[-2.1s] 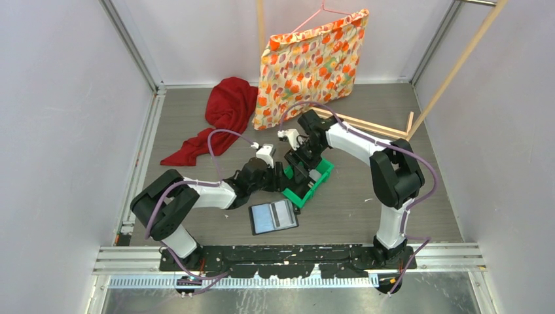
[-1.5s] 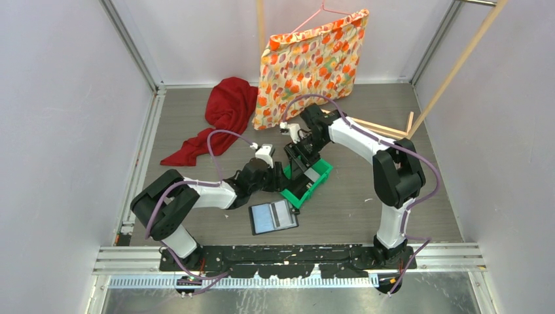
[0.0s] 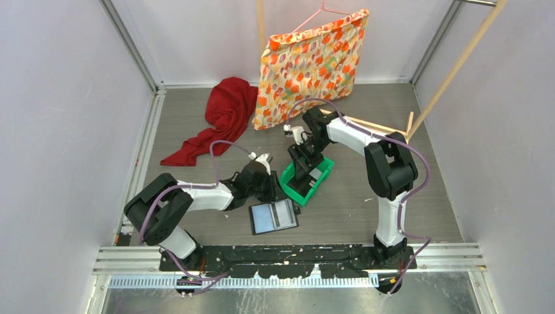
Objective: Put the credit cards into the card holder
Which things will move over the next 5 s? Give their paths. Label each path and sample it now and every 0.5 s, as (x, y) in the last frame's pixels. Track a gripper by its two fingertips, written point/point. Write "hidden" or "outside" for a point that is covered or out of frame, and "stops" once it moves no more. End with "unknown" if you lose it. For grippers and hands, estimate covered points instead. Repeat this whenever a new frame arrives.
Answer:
black credit card: (300, 185) (300, 184) (299, 181) (298, 179) (299, 177) (302, 172) stops
robot's left gripper: (281, 195)/(286, 195) (283, 196)/(288, 195) (284, 195)/(289, 195) (284, 192)/(289, 191) (281, 190)/(288, 189) (272, 167)/(286, 170) (272, 162)/(282, 169) (286, 161)/(290, 170) (291, 166)/(293, 172) stops
robot's right gripper: (297, 179)/(305, 174) (296, 175)/(304, 170) (293, 176)/(299, 172) (295, 182)/(299, 180) (303, 177)/(303, 177) (311, 168)/(311, 168) (311, 165)/(311, 165) stops

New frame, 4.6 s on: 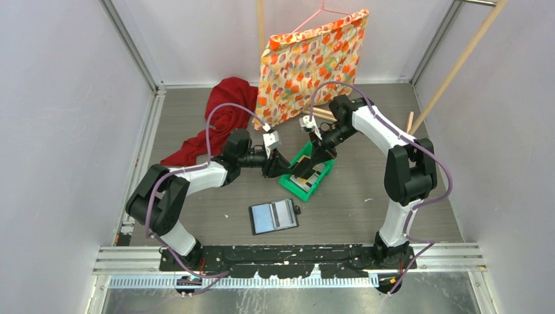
black credit card: (302, 168) (302, 168) (302, 169) (290, 163) (281, 173) (295, 187) (310, 194) (308, 197) (307, 199) (312, 191) (323, 182)
robot's left gripper: (290, 166)/(292, 171) (292, 170)/(292, 170) (289, 168)/(289, 168) (278, 164)/(278, 164) (270, 175)/(270, 175) (283, 187)/(283, 187) (296, 189)/(296, 190) (295, 191)/(295, 191) (294, 192)/(295, 192) (282, 177)/(287, 184) (268, 169)/(283, 180)
robot's right gripper: (310, 164)/(310, 164) (310, 164)/(310, 164) (311, 165)/(311, 165) (316, 166)/(316, 166) (318, 159)/(320, 149) (309, 185)/(310, 177) (299, 184)/(300, 181) (299, 184)/(299, 182) (301, 187)/(301, 186) (306, 183)/(306, 183) (329, 165)/(329, 165)

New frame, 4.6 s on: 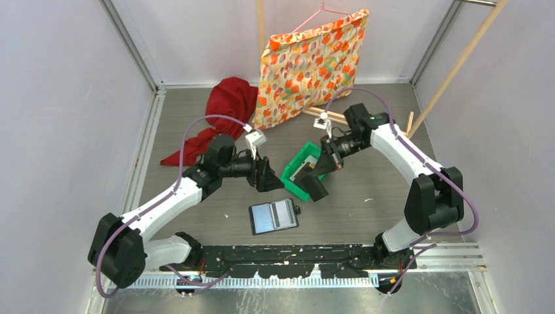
green plastic bin: (308, 172) (308, 171) (308, 161) (308, 147) (307, 141) stops
black credit card: (314, 187) (326, 179) (336, 177) (338, 176) (324, 179) (311, 184) (307, 189) (303, 195) (304, 197) (306, 199) (309, 201)
open card holder with clear sleeves: (274, 216) (274, 216) (274, 216) (274, 216) (274, 216) (280, 214) (290, 210) (300, 207) (304, 205) (307, 204) (309, 204)
robot's left gripper: (275, 174)/(284, 184) (269, 169)/(284, 180) (287, 165)/(290, 167) (289, 146)/(293, 146) (267, 150)/(291, 155) (245, 206)/(261, 203) (250, 225)/(260, 221) (274, 220)/(282, 217) (283, 214)/(291, 211) stops
robot's right gripper: (312, 174)/(312, 174) (330, 165)/(330, 165) (338, 164)/(338, 164) (342, 167)/(342, 167) (329, 167)/(329, 167) (300, 175)/(300, 175) (290, 185)/(290, 185) (295, 187)/(295, 187) (308, 183)/(308, 183) (310, 184)/(310, 184) (310, 191)/(310, 191)

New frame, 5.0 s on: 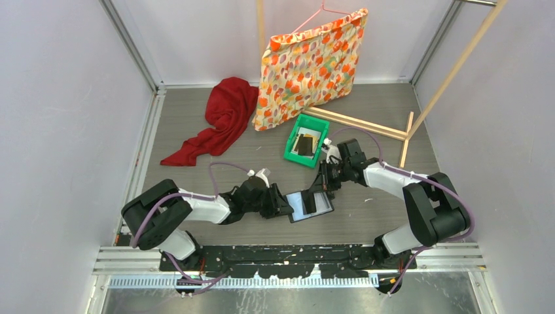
robot's left gripper: (286, 212)/(292, 210) (287, 212)/(292, 210) (289, 211)/(293, 209) (289, 210)/(294, 208) (269, 208)/(277, 207) (250, 188)/(267, 193) (269, 203)/(283, 204) (272, 199)/(285, 199) (277, 192)/(291, 193) (276, 194)/(291, 195) (283, 197)/(298, 200)
robot's right gripper: (310, 191)/(310, 191) (311, 195)/(311, 195) (305, 195)/(305, 195) (299, 193)/(306, 194) (303, 190)/(311, 184) (320, 195)/(320, 194) (326, 201)/(326, 199) (342, 195)/(342, 194) (345, 193)/(345, 191) (348, 192)/(349, 188) (352, 191)/(352, 187)

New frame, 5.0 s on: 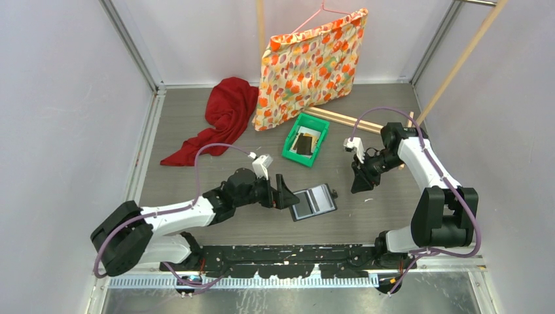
robot's left gripper: (283, 196)/(298, 199) (278, 193)/(293, 196) (277, 198)/(293, 201) (279, 197)/(293, 197) (286, 196)/(295, 194) (289, 202)/(296, 200) (293, 205)/(300, 204) (295, 205)/(301, 204) (300, 202)/(305, 201) (303, 199)/(310, 198) (307, 199)/(313, 199)
robot's right gripper: (352, 191)/(352, 187) (350, 192)/(351, 188) (339, 198)/(339, 192) (327, 195)/(327, 190) (321, 195)/(322, 193) (319, 198)/(320, 195) (318, 198)/(319, 196) (318, 198)/(320, 195) (316, 195)/(317, 192) (313, 190)/(316, 188) (308, 183)/(313, 182)

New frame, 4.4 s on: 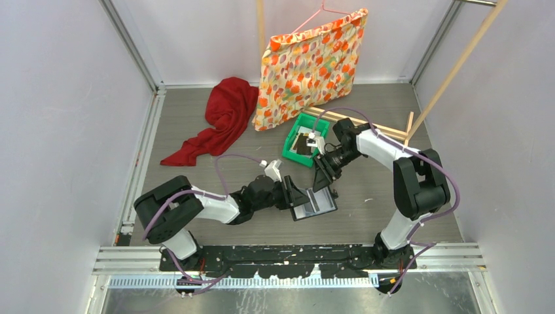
robot's right gripper: (314, 190)/(316, 188) (309, 183)/(313, 183) (305, 186)/(310, 186) (306, 189)/(310, 188) (305, 191)/(310, 189) (306, 191)/(311, 189) (307, 191)/(312, 189) (307, 190)/(312, 188) (307, 185)/(314, 181) stops

